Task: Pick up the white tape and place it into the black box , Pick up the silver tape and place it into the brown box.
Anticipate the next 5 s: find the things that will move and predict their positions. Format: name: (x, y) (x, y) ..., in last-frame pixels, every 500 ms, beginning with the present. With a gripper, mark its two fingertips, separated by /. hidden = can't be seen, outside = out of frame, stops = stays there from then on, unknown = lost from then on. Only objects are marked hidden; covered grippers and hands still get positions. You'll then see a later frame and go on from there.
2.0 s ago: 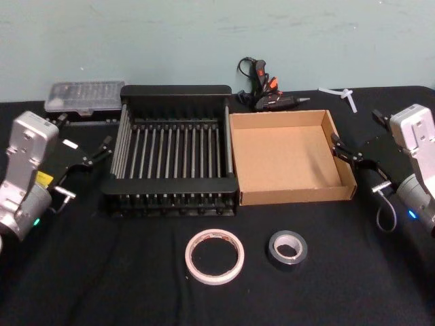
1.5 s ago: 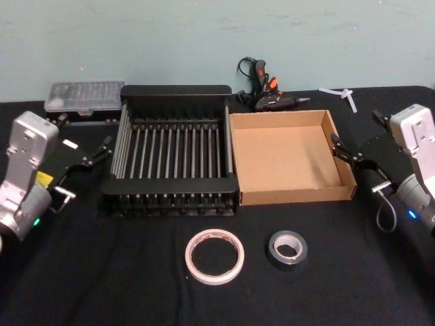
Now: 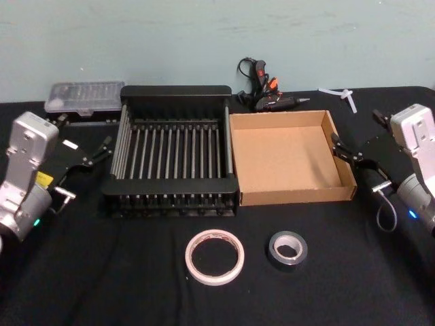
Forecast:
robot's right gripper: (334, 130)/(373, 111) (333, 135)/(372, 116) (328, 141)/(368, 124) (316, 165)/(354, 148) (305, 194)/(342, 177) (295, 218)/(331, 201) (290, 231)/(325, 213) (288, 236)/(322, 218) (285, 237)/(319, 219) stops

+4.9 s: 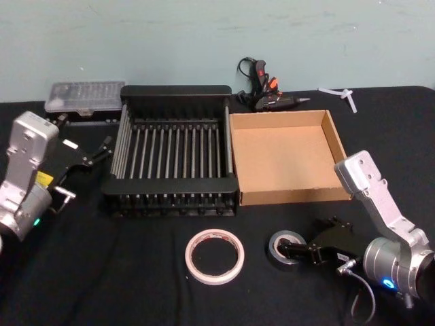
silver tape roll: (287, 251) (287, 249) (291, 244) (291, 243) (296, 217) (307, 180) (315, 142) (309, 129) (297, 132) (291, 137) (290, 141)
robot's right gripper: (283, 238)/(316, 219) (285, 236)/(313, 220) (294, 231)/(306, 224) (297, 229)/(303, 226) (301, 206)/(307, 202) (312, 163)/(319, 159) (324, 125)/(331, 121) (315, 101)/(321, 98) (297, 113)/(303, 110) (295, 124)/(301, 122) (294, 128)/(299, 126)

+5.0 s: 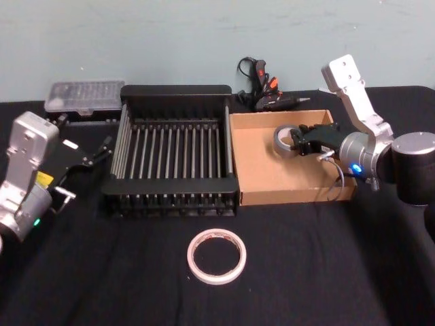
robot's right gripper: (294, 128)/(299, 126) (290, 129)/(302, 124) (282, 132)/(309, 120) (280, 133)/(312, 119) (281, 130)/(312, 116) (279, 143)/(310, 128) (267, 172)/(297, 152) (254, 201)/(283, 177) (239, 224)/(267, 197) (229, 234)/(255, 205) (223, 239)/(249, 209)

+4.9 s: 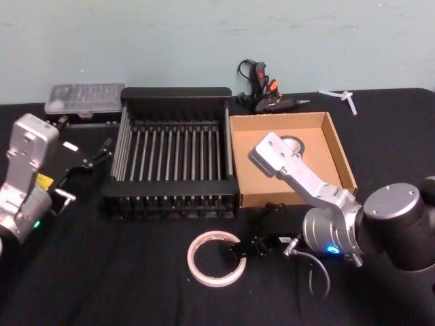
robot's right gripper: (224, 239)/(250, 209) (220, 239)/(245, 209) (215, 241)/(240, 211) (216, 243)/(241, 213) (215, 247)/(239, 216) (215, 249)/(239, 217) (215, 249)/(239, 218) (217, 246)/(237, 220) (223, 239)/(232, 227) (227, 235)/(230, 231) (225, 234)/(228, 230)

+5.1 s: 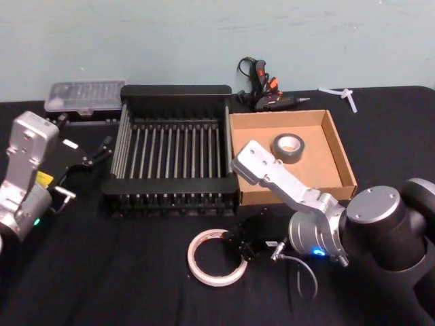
white tape roll: (217, 258) (213, 244) (214, 205) (212, 165) (206, 137) (194, 131) (183, 137) (179, 143) (184, 158) stops
robot's right gripper: (224, 232)/(227, 228) (219, 215)/(222, 211) (220, 180)/(223, 176) (222, 135)/(225, 131) (218, 108)/(222, 104) (203, 104)/(206, 100) (191, 114)/(194, 111) (188, 120)/(191, 117) (186, 121)/(193, 115) (180, 127)/(197, 109) (176, 132)/(202, 104)

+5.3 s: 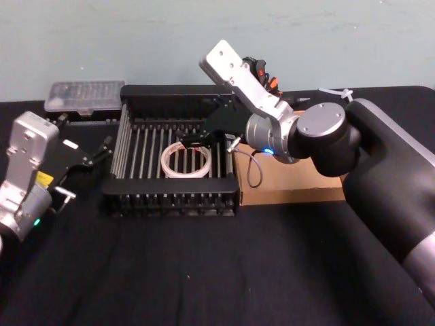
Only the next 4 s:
robot's right gripper: (176, 129)/(202, 100) (203, 115)/(232, 86) (255, 116)/(288, 88) (285, 122)/(319, 95) (291, 127)/(324, 100) stops

